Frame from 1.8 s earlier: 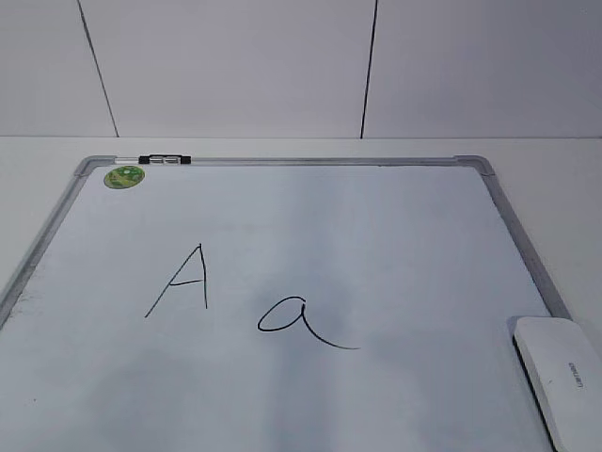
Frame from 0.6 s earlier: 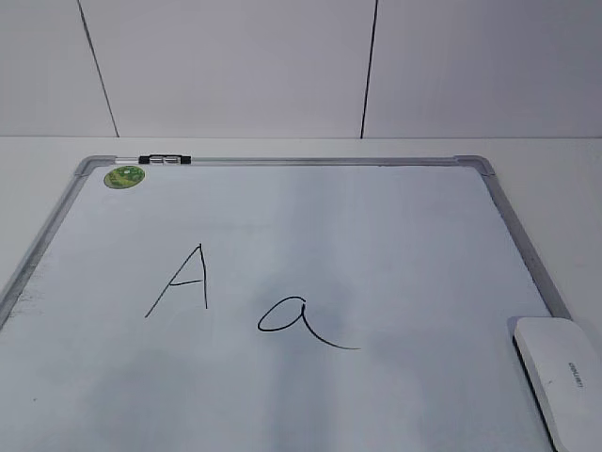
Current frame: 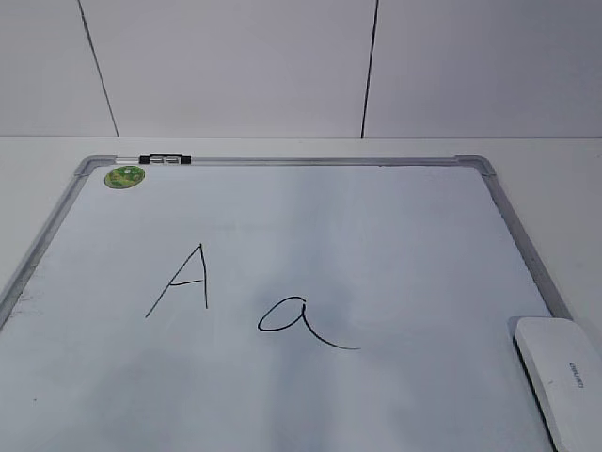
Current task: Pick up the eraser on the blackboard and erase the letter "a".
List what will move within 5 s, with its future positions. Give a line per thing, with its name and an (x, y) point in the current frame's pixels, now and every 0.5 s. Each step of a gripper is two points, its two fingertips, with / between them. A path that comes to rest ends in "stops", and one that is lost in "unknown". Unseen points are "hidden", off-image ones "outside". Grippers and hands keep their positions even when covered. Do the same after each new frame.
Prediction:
right gripper: outside outside outside outside outside outside outside (579, 389)/(600, 384) (566, 393)/(600, 388) (552, 388)/(600, 383) (548, 385)/(600, 380)

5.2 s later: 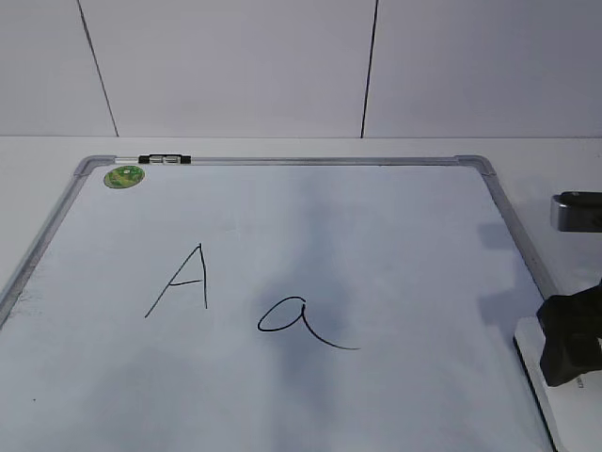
white eraser: (572, 389) (572, 389) (572, 389) (572, 389) (572, 389) (572, 389) (572, 389) (581, 383) (591, 376) (600, 369) (600, 365)
right gripper: (550, 386)/(600, 381) (546, 390)/(600, 385) (542, 393)/(600, 388) (537, 396)/(600, 392) (533, 402)/(600, 397) (530, 400)/(600, 396) (532, 399)/(600, 395) (544, 394)/(600, 390) (557, 389)/(600, 384) (569, 384)/(600, 379) outside

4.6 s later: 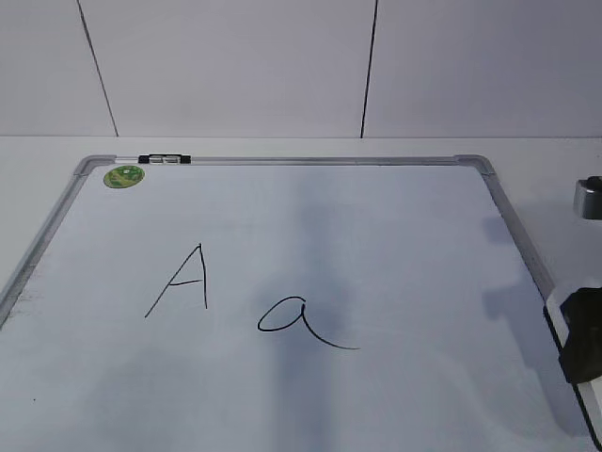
white eraser: (600, 368) (600, 365) (600, 362) (600, 359) (600, 359) (600, 357) (600, 351) stops
left gripper: outside outside outside outside outside (0, 243)/(7, 242) (0, 253)/(21, 251) (0, 255)/(26, 254) (1, 259)/(25, 259) (2, 265)/(27, 265) (4, 271)/(29, 272)

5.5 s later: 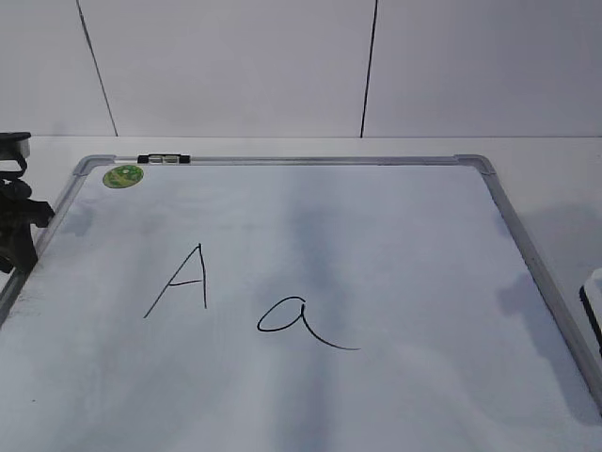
white eraser: (600, 347) (600, 347) (600, 345) (556, 332) (453, 309) (361, 295) (331, 317) (301, 339) (337, 301) (387, 281) (434, 224)
right gripper: outside outside outside (538, 346)/(563, 332) (428, 324)/(474, 297) (332, 313)/(394, 272) (306, 338)/(363, 290) (279, 364)/(331, 309) (311, 320)/(360, 274) (358, 297)/(411, 259) (402, 233)/(468, 198)

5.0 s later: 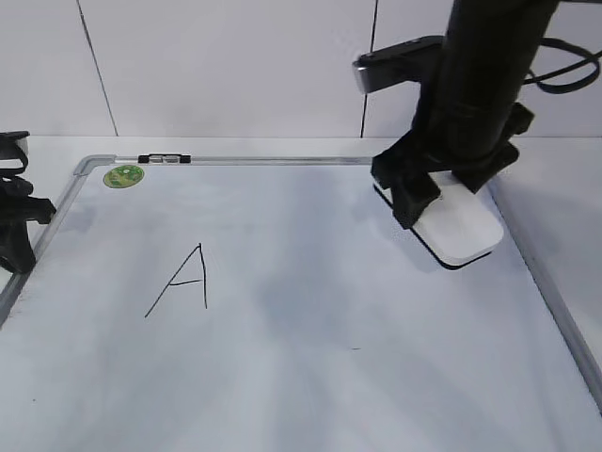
white eraser: (438, 218) (445, 267) (392, 330) (361, 335) (391, 293) (420, 250) (453, 237) (493, 244) (510, 252) (509, 255) (508, 257)
right gripper: (405, 228)/(473, 193) (413, 279)/(479, 243) (362, 346)/(420, 302) (339, 360)/(393, 308) (366, 312)/(423, 267) (392, 264)/(454, 227) (423, 249)/(487, 215) (461, 253)/(528, 229) (478, 258)/(546, 243) (476, 261)/(544, 250) (475, 264)/(543, 253)

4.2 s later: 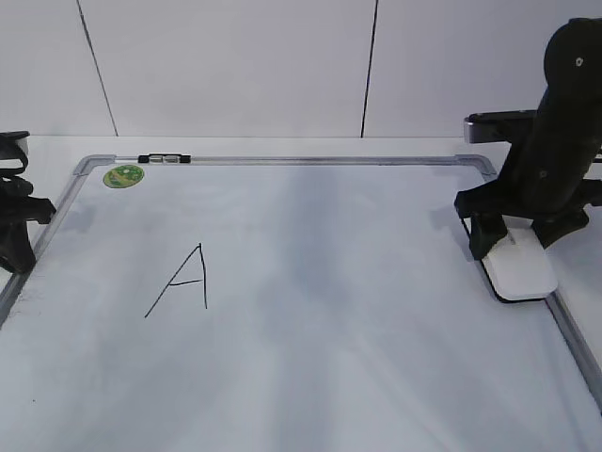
left gripper: (16, 273)/(24, 273) (16, 273)/(24, 273) (16, 273)/(24, 273) (16, 273)/(24, 273) (16, 273)/(24, 273) (15, 273)/(24, 273) (12, 256)/(21, 256) (7, 215)/(13, 214) (2, 173)/(5, 171) outside outside
right gripper: (477, 260)/(545, 248) (476, 262)/(543, 251) (474, 265)/(542, 254) (473, 267)/(541, 258) (480, 270)/(546, 258) (480, 267)/(546, 258) (488, 246)/(552, 240) (507, 208)/(573, 202) (527, 170)/(594, 164) outside outside

